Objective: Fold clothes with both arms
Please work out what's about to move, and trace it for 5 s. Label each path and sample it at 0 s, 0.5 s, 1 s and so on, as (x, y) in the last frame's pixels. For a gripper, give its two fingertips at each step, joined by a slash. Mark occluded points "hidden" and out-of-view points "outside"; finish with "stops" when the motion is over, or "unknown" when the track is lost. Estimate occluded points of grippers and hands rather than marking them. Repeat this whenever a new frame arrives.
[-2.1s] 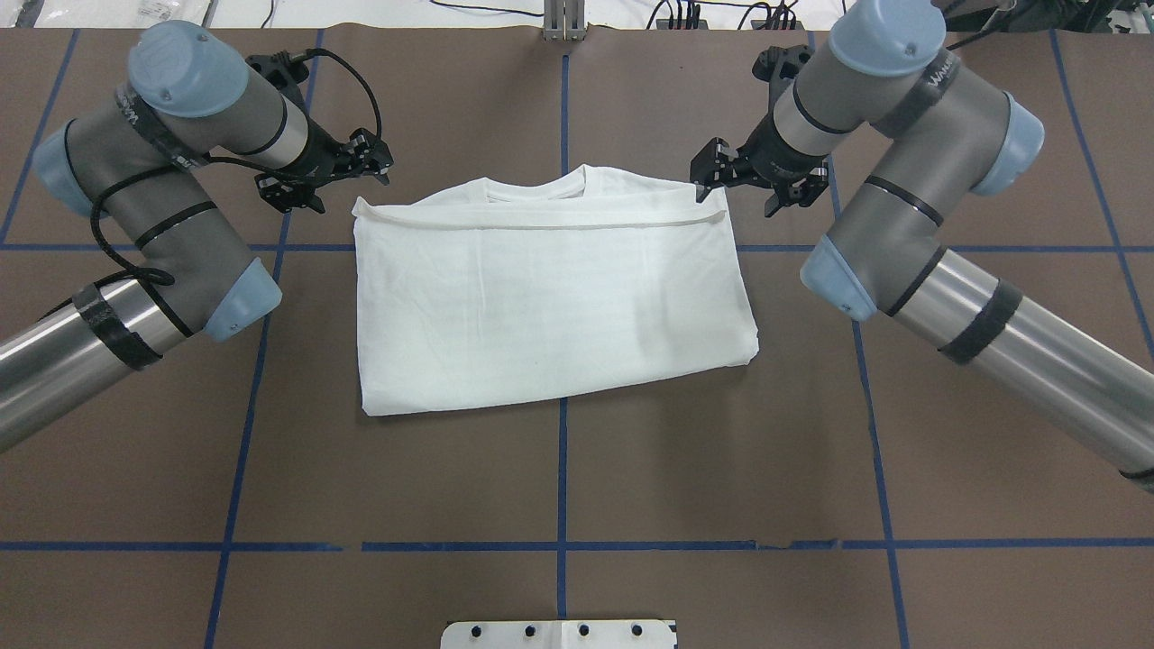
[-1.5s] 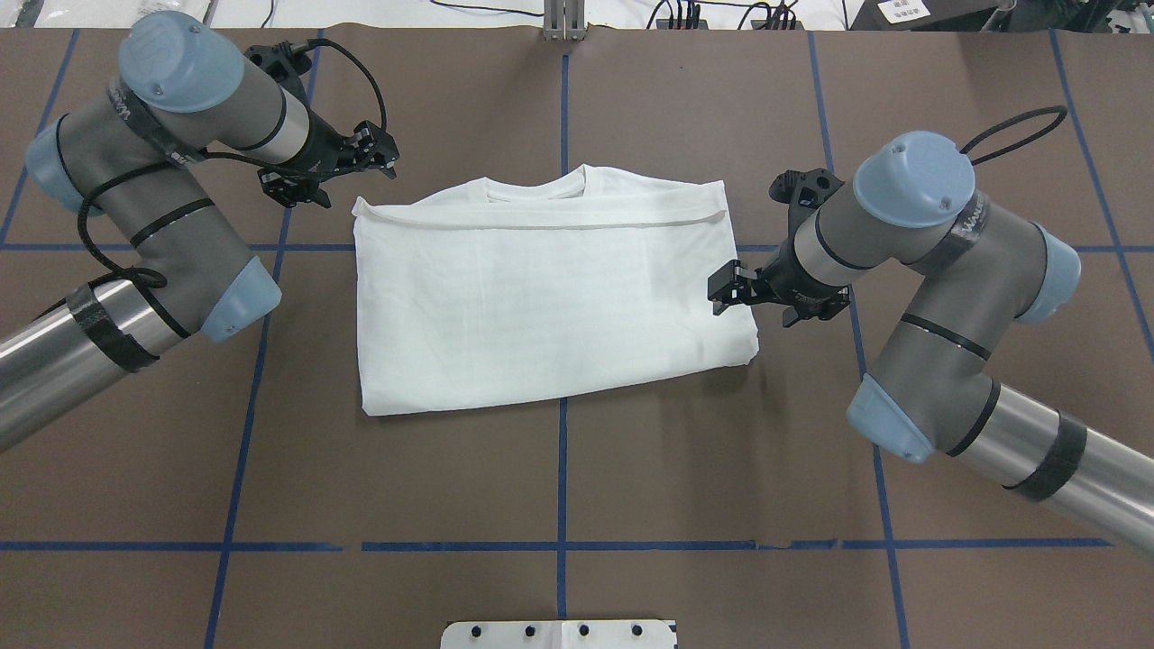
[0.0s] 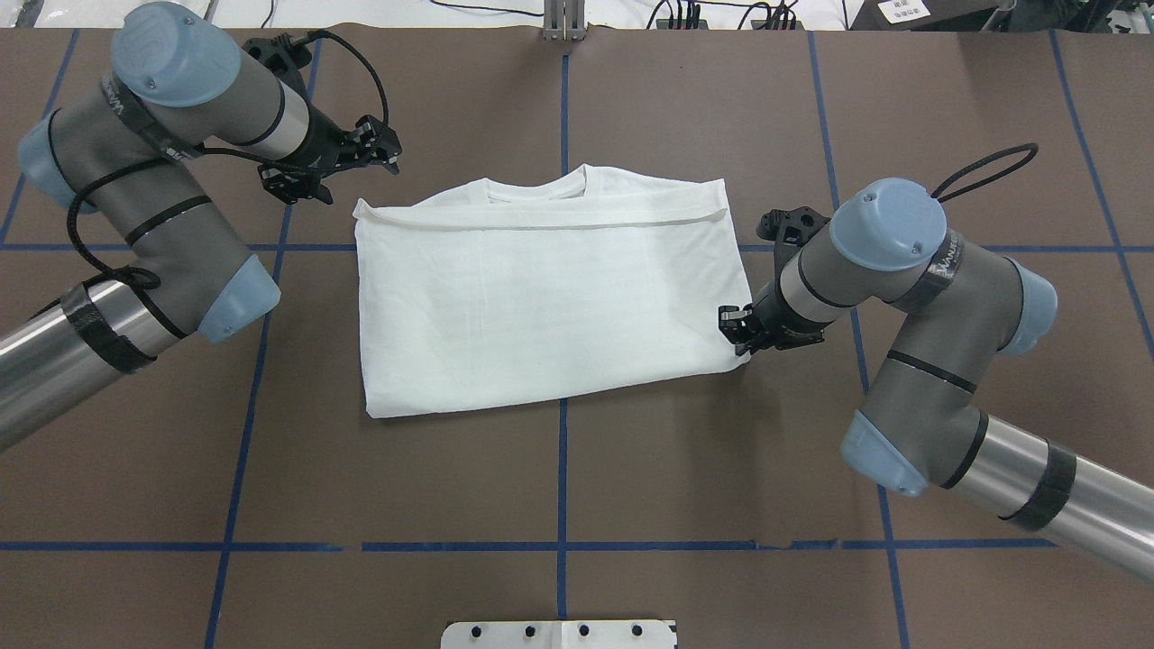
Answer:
white T-shirt: (550, 290) (625, 330) (700, 369) (755, 450) (774, 490) stops
robot's left gripper: (331, 198)/(392, 171) (336, 194)/(397, 167) (336, 194)/(397, 167) (336, 191)/(397, 163) (336, 190)/(398, 162) (350, 201)/(412, 175) (414, 289)/(477, 262) (481, 392)/(544, 363) (509, 453)/(572, 424) (525, 476)/(583, 447) (539, 478)/(584, 453)
robot's right gripper: (741, 349)/(745, 350) (823, 365)/(827, 366) (901, 459)/(905, 460) (915, 619)/(920, 619) outside (796, 587)/(863, 587) (785, 387)/(857, 403) (806, 308)/(875, 332) (803, 298)/(872, 322) stops

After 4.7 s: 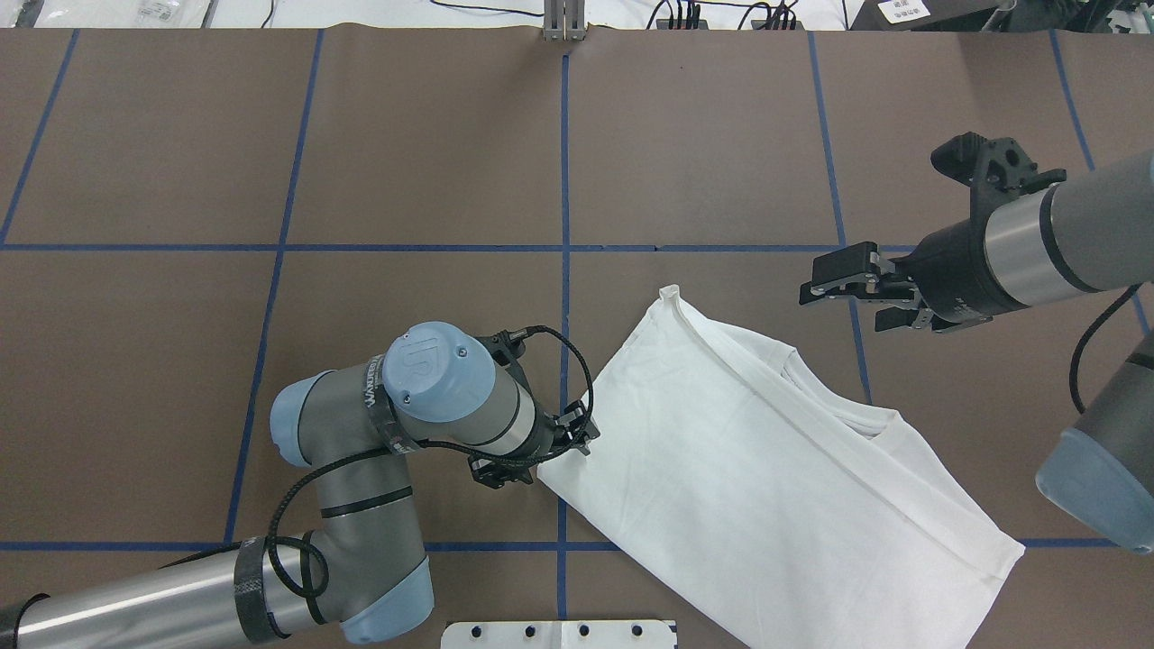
white T-shirt: (774, 490) (774, 490) (770, 488) (732, 465) (690, 436) (629, 381) (600, 340) (586, 303) (579, 284) stops
robot's left gripper: (530, 475)/(585, 448) (542, 479)/(583, 457) (560, 476)/(570, 471) (546, 438)/(550, 436) (492, 343)/(496, 341) (444, 256)/(448, 254) (460, 195)/(464, 193) (473, 145)/(477, 143) (480, 125)/(484, 123) (455, 118)/(493, 101) (389, 119)/(446, 98)
robot's right gripper: (803, 297)/(872, 321) (805, 298)/(874, 322) (806, 298)/(875, 323) (805, 295)/(874, 320) (805, 291)/(874, 315) (794, 285)/(863, 309) (790, 289)/(859, 313) (788, 292)/(857, 316) (774, 287)/(843, 310) (758, 280)/(827, 302) (714, 250)/(781, 268)

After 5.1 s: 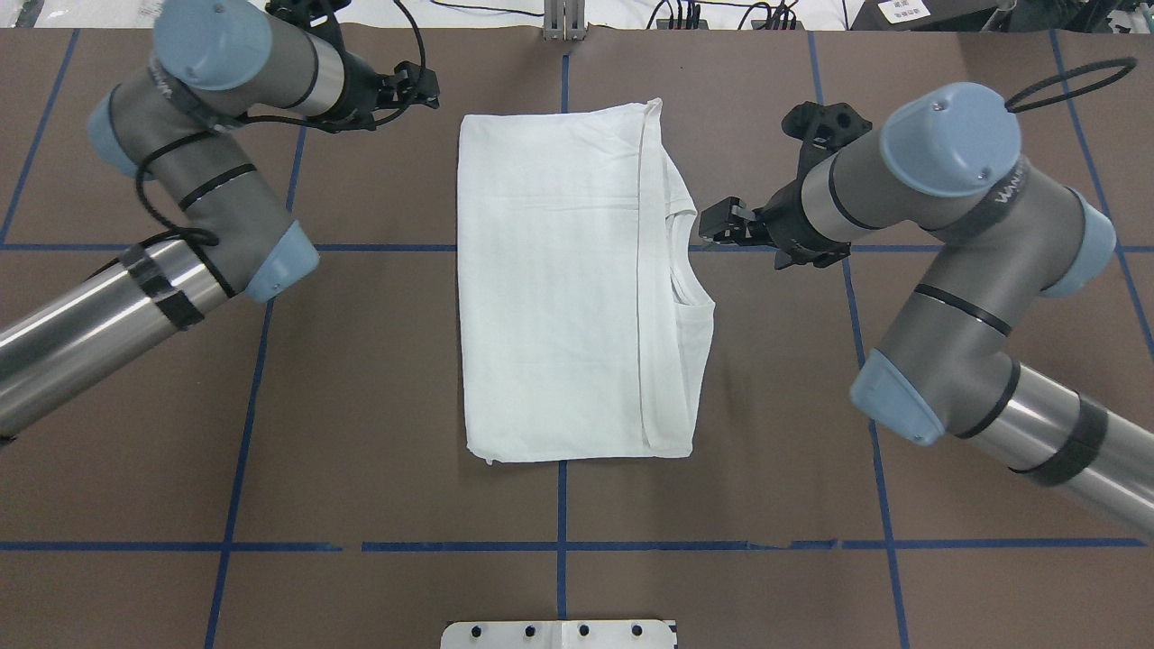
robot's left gripper: (376, 123)/(434, 104) (268, 185)/(334, 173) (215, 229)/(282, 221) (211, 231)/(279, 224) (211, 231)/(279, 224) (212, 232)/(279, 225) stops
robot's right gripper: (709, 245)/(775, 262) (673, 210)/(736, 216) (644, 169)/(705, 167) (644, 150)/(702, 139) (631, 134)/(689, 121) (636, 135)/(693, 121) (641, 138)/(697, 122) (645, 139)/(700, 122) (660, 133)/(716, 112) (679, 140)/(734, 116) (677, 139)/(732, 116)

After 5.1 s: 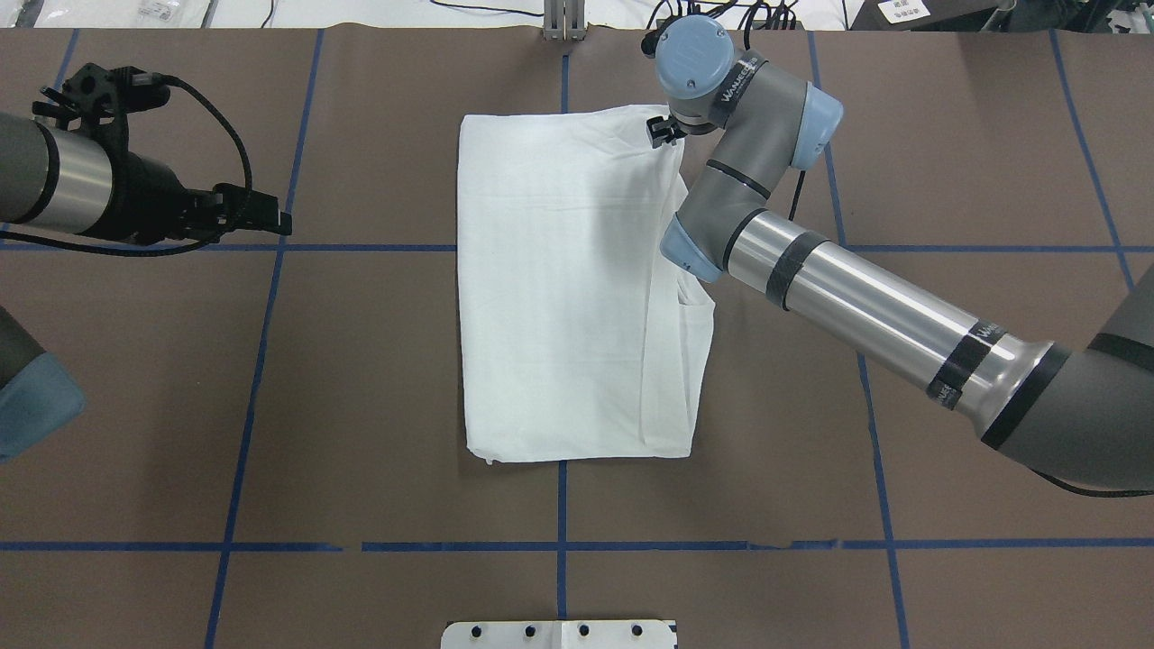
robot's right gripper: (675, 139)/(730, 116) (657, 142)/(712, 119) (651, 160)/(707, 137) (654, 176)/(710, 154) (658, 192)/(714, 171) (663, 209)/(720, 189) (672, 221)/(730, 201) (691, 225)/(749, 205) (692, 229)/(751, 210) (682, 241)/(741, 223) (676, 258)/(735, 242)

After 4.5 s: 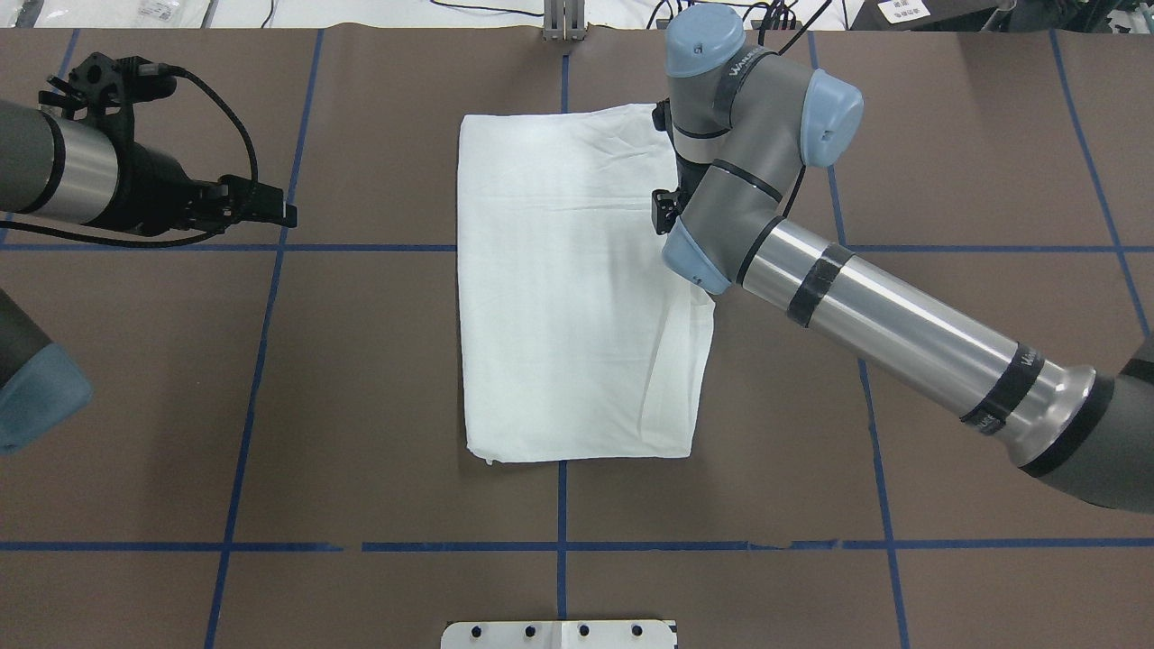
robot's left gripper: (226, 225)/(293, 219) (226, 224)/(293, 218) (227, 225)/(294, 219) (229, 223)/(295, 217) (230, 223)/(296, 217) (229, 223)/(296, 217) (231, 228)/(297, 221) (283, 301)/(347, 280) (426, 424)/(488, 393) (457, 441)/(516, 408) (468, 465)/(522, 436)
robot's right gripper: (682, 242)/(741, 224) (676, 258)/(735, 242) (676, 283)/(737, 267) (674, 300)/(736, 285) (706, 322)/(769, 306) (716, 338)/(779, 321) (704, 336)/(770, 321) (689, 330)/(762, 322) (684, 331)/(761, 331) stops

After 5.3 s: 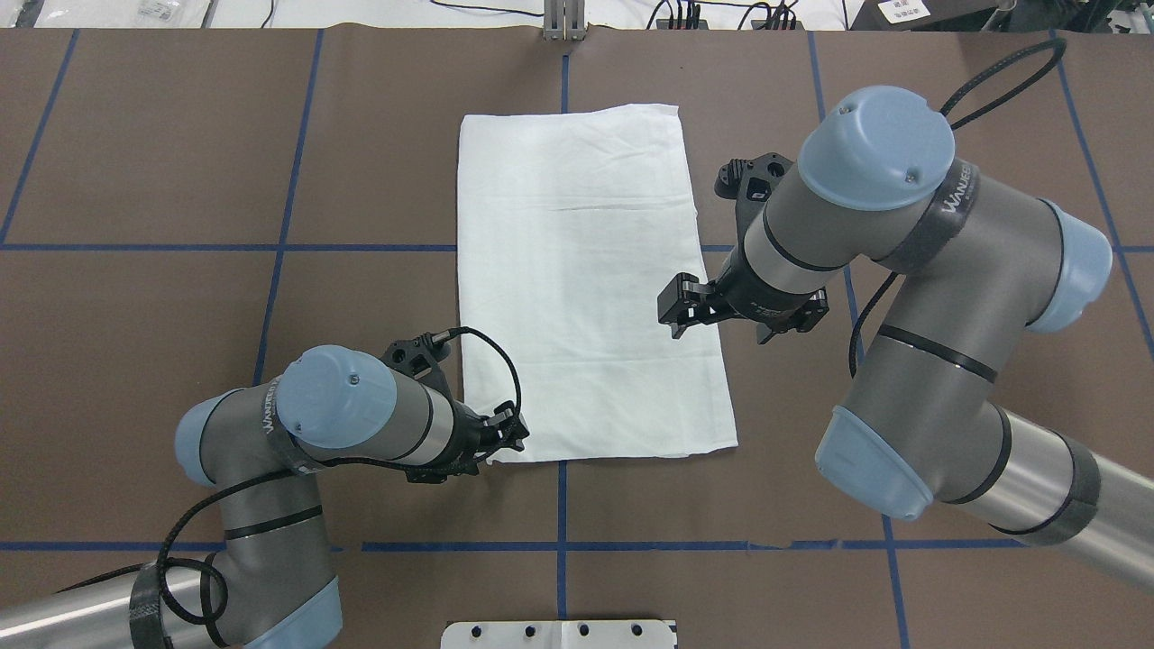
robot's left gripper: (474, 467)/(521, 442) (474, 463)/(514, 442) (461, 465)/(515, 437) (459, 459)/(513, 432) (474, 450)/(505, 433) (483, 445)/(502, 435) (490, 435)/(493, 433) stops
robot's right gripper: (678, 332)/(755, 336) (678, 333)/(756, 337) (676, 336)/(754, 340) (675, 339)/(753, 343) (675, 340)/(753, 344) (678, 341)/(755, 345) (674, 348)/(751, 352) (658, 369)/(734, 382) (633, 378)/(697, 407) (646, 388)/(706, 420) (657, 403)/(716, 437)

